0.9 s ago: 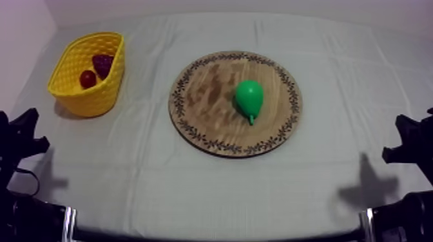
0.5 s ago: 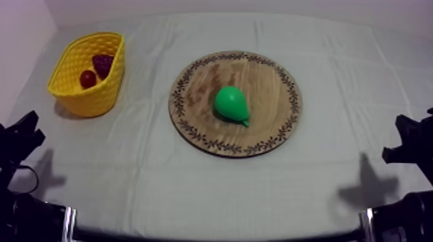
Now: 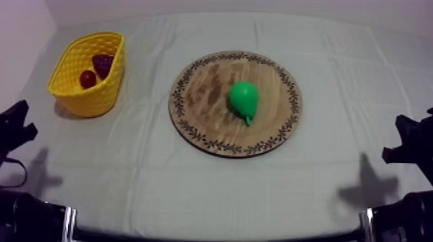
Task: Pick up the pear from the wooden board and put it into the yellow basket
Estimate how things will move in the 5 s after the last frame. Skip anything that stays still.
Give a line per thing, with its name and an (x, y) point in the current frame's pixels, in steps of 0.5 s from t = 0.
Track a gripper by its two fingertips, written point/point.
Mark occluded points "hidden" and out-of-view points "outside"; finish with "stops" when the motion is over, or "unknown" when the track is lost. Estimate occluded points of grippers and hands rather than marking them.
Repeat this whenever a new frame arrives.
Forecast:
green toy pear: (244, 101) (242, 101) (241, 101) (240, 101) (236, 103) (236, 103) (239, 102) (240, 102) (240, 101) (239, 101) (226, 92)
robot's left gripper: (27, 106)/(27, 106) (13, 43)/(13, 43) outside outside (225, 45)/(225, 45) (226, 56)/(231, 62) (203, 57)/(229, 95) (212, 64)/(231, 103) (225, 77)/(232, 117) (236, 83)/(240, 119) (232, 88)/(236, 118)

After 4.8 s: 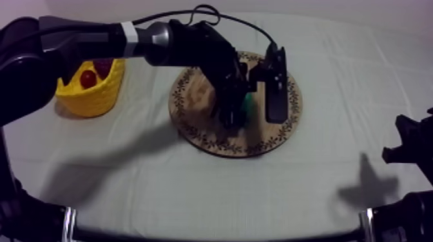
green toy pear: (239, 101) (208, 79) (177, 56) (146, 34) (92, 42) (88, 66) (100, 83) stops
robot's left gripper: (233, 87)/(237, 122) (232, 85)/(236, 113) (217, 67)/(225, 94) (136, 36)/(151, 57) (76, 53)/(95, 65) (68, 61)/(96, 64) (59, 50)/(88, 48) (53, 29)/(56, 29) (36, 63)/(36, 63) (38, 104)/(38, 104) (41, 115)/(42, 115)

